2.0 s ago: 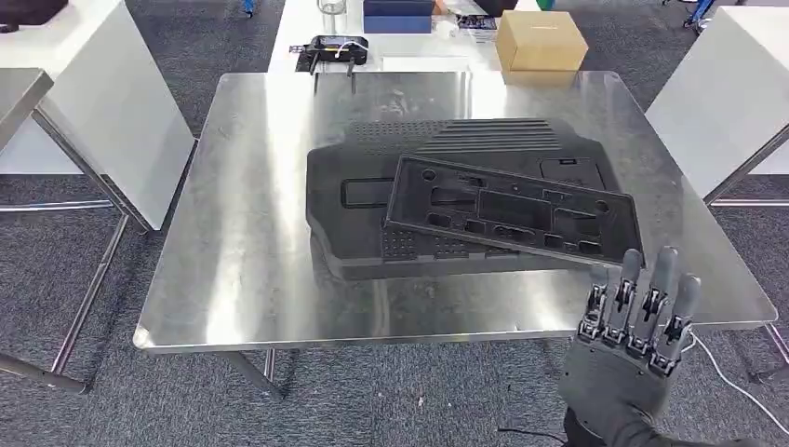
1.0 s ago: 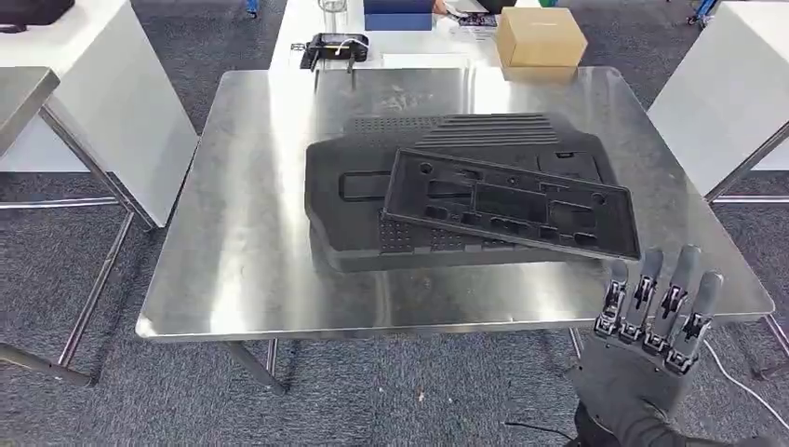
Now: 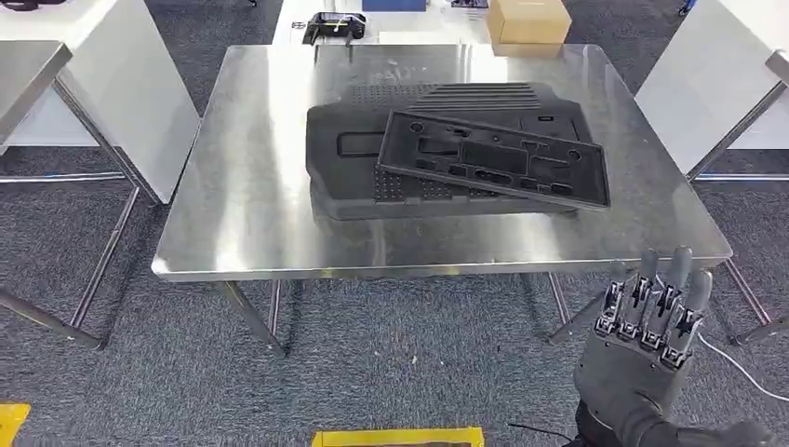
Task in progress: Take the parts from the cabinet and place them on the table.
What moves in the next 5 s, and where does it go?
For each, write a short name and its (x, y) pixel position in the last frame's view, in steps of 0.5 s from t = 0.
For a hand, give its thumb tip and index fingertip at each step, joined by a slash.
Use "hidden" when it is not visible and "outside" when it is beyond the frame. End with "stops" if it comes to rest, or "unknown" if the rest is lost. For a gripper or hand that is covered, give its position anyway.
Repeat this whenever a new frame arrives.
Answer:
right robot hand: (761, 431)/(703, 272) (718, 394)/(659, 264) (640, 364)/(616, 290) outside outside outside outside outside outside outside outside

